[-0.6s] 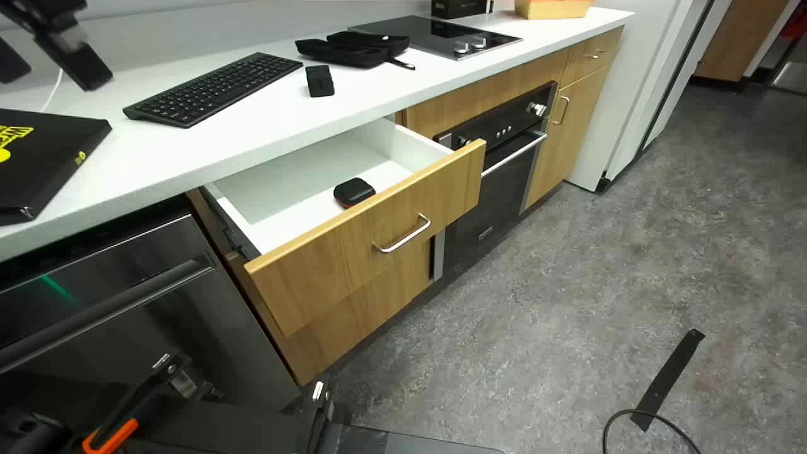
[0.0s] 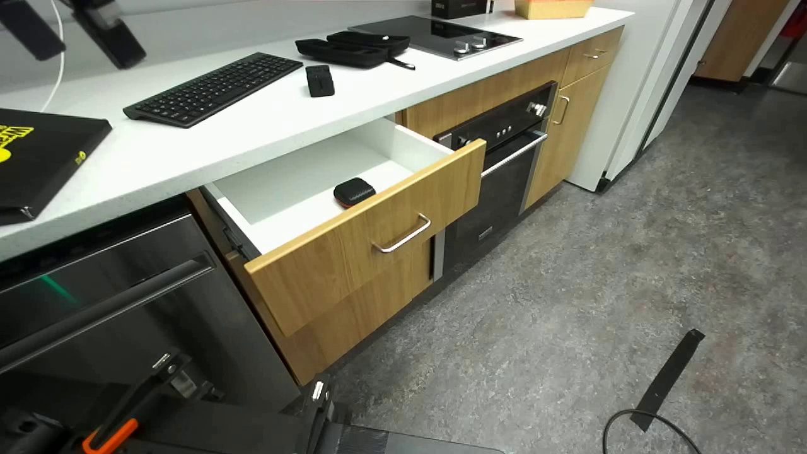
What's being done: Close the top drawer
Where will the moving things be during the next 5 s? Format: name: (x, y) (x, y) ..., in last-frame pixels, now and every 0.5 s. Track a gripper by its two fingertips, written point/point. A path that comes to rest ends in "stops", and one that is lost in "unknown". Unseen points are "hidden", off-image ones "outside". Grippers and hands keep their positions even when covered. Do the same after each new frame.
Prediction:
wooden drawer with metal handle: (353, 217) (353, 217) (353, 217) (353, 217) (353, 217) (353, 217) (352, 216) (343, 213) (334, 208) (320, 195) (309, 184)
small black case: (354, 192) (354, 192) (354, 192) (354, 192) (354, 192) (354, 192) (353, 191) (346, 186) (339, 182) hidden hidden
robot gripper: (49, 53)/(131, 62) (173, 86)/(249, 104) (296, 119)/(367, 147) (387, 155)/(452, 189) (459, 194)/(513, 232) (484, 233)/(520, 269) (477, 238)/(511, 273) (444, 229)/(474, 261) (411, 218)/(437, 248) (382, 198)/(408, 225) (357, 180)/(383, 204)

